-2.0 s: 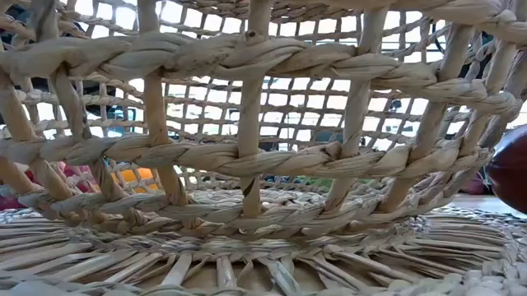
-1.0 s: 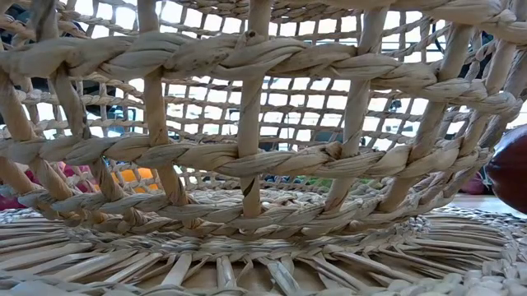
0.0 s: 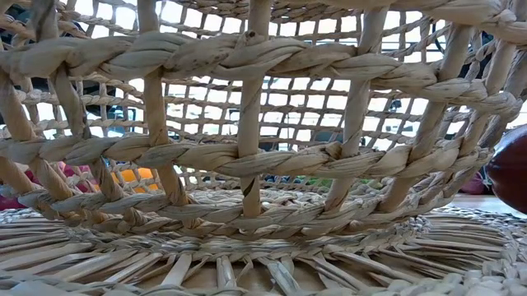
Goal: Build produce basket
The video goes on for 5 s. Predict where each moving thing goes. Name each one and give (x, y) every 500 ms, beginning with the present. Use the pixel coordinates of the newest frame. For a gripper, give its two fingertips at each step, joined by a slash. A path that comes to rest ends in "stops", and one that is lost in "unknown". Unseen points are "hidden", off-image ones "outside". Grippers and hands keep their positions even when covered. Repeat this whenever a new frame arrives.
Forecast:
left gripper: (111, 130)/(100, 100) (109, 121)/(106, 89) (105, 86)/(121, 59) (115, 82)/(144, 62) (136, 103)/(172, 89) (161, 132)/(197, 118) (165, 152)/(199, 147) (168, 154)/(198, 149) (171, 156)/(198, 152) (170, 84)/(194, 79) (169, 41)/(191, 35)

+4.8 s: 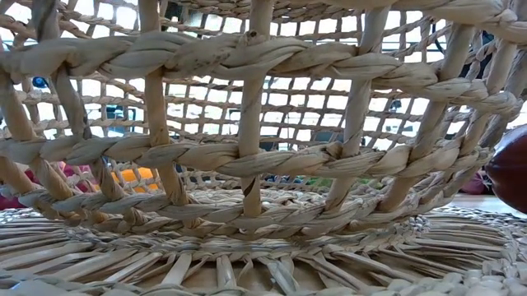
woven wicker basket: (252, 107) (252, 107) (252, 107) (251, 106) (243, 105) (231, 104) stops
green celery bunch: hidden hidden (298, 21) (284, 32) (290, 57) (328, 87) (314, 89) (306, 89) stops
left gripper: (169, 41)/(191, 35) outside outside outside outside outside outside outside (42, 89)/(90, 78) (35, 123)/(93, 116) (35, 145)/(90, 141)

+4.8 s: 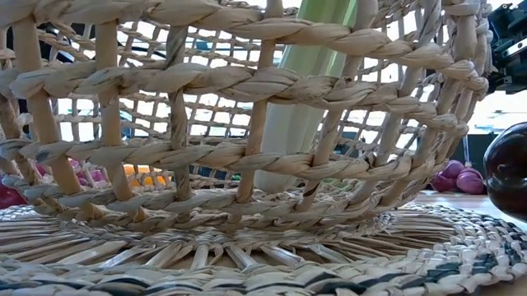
woven wicker basket: (234, 106) (234, 106) (234, 106) (234, 106) (234, 106) (234, 106) (223, 101) (244, 102) (260, 101) (201, 86) (168, 65)
green celery bunch: (305, 89) (305, 89) (305, 89) (305, 89) (305, 89) (305, 89) (299, 87) (322, 88) (332, 91) (297, 61) (249, 61)
yellow bell pepper: hidden hidden hidden hidden (99, 35) hidden (234, 51) (233, 119) (232, 147) (209, 152) (191, 130)
round woven placemat: (243, 240) (243, 240) (243, 240) (243, 240) (243, 240) (243, 240) (239, 237) (240, 237) (242, 237) (238, 232) (237, 230)
left gripper: (33, 140)/(91, 136) (38, 153)/(88, 150) (44, 153)/(88, 150) (49, 136)/(92, 132) (74, 37)/(122, 33) outside (209, 51)/(268, 41) (200, 122)/(268, 108) (196, 123)/(254, 105) outside outside

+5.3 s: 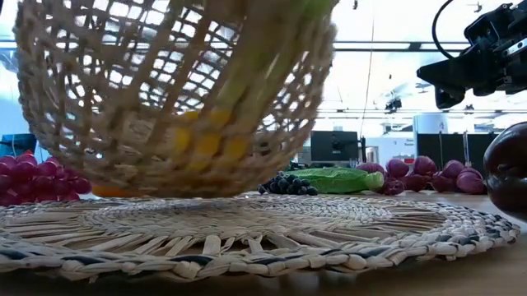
woven wicker basket: (175, 82) (199, 97) (205, 97) (206, 97) (207, 97) (207, 97) (206, 97) (195, 95) (213, 89) (242, 96) (255, 101)
green celery bunch: (263, 67) (282, 81) (281, 84) (276, 84) (274, 85) (272, 86) (269, 86) (276, 78) (302, 57) (319, 72) (326, 83)
yellow bell pepper: (209, 148) (241, 150) (236, 150) (230, 151) (228, 151) (226, 152) (225, 152) (240, 152) (297, 103) (318, 124) (321, 143)
orange mango: (130, 180) (125, 180) (111, 180) (100, 180) stops
left gripper: outside (202, 35)/(265, 43) (198, 23)/(239, 18) outside outside (161, 21)/(198, 7) (138, 21)/(169, 48) (148, 11)/(180, 27) outside (206, 4)/(243, 7) outside

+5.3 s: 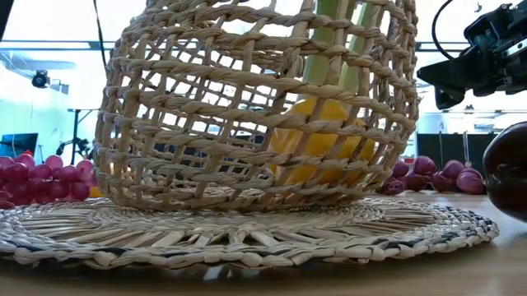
orange mango: (100, 180) (100, 180) (100, 180) (100, 180) (100, 180) hidden (184, 53) hidden hidden (294, 35) (297, 123)
left gripper: outside outside outside outside (86, 177)/(132, 174) (106, 165)/(143, 161) (161, 63)/(198, 57) outside outside (269, 32)/(312, 27) (263, 58)/(315, 53)

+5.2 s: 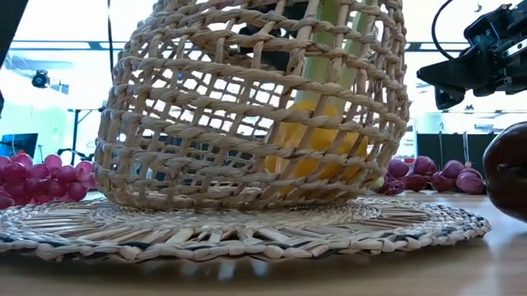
woven wicker basket: (254, 101) (255, 101) (250, 101) (217, 99) (214, 99) (211, 99) (207, 99) (211, 99) (264, 100) (317, 101) (349, 102)
green celery bunch: (326, 84) (331, 86) (326, 86) (263, 89) (261, 89) (259, 89) (249, 92) (252, 94) (299, 89) (346, 85) (375, 82)
yellow bell pepper: (319, 144) (322, 145) (317, 143) (215, 141) (213, 142) (212, 143) (183, 143) (188, 142) (247, 141) (307, 139) (343, 138)
orange mango: (298, 164) (276, 171) (276, 171) (303, 169) (302, 169) (301, 169) (315, 169) (316, 169) (350, 171) (383, 172) (403, 173)
round woven placemat: (227, 224) (227, 226) (227, 226) (206, 235) (206, 235) (206, 235) (214, 241) (214, 241) (248, 238) (282, 235) (303, 234)
dark purple eggplant: (511, 171) (511, 171) (511, 171) (511, 171) (511, 171) (511, 171) (511, 171) (511, 171) (515, 168) (519, 165) (521, 163)
left gripper: (259, 70)/(317, 66) outside outside outside outside outside outside outside outside outside (138, 108)/(170, 72)

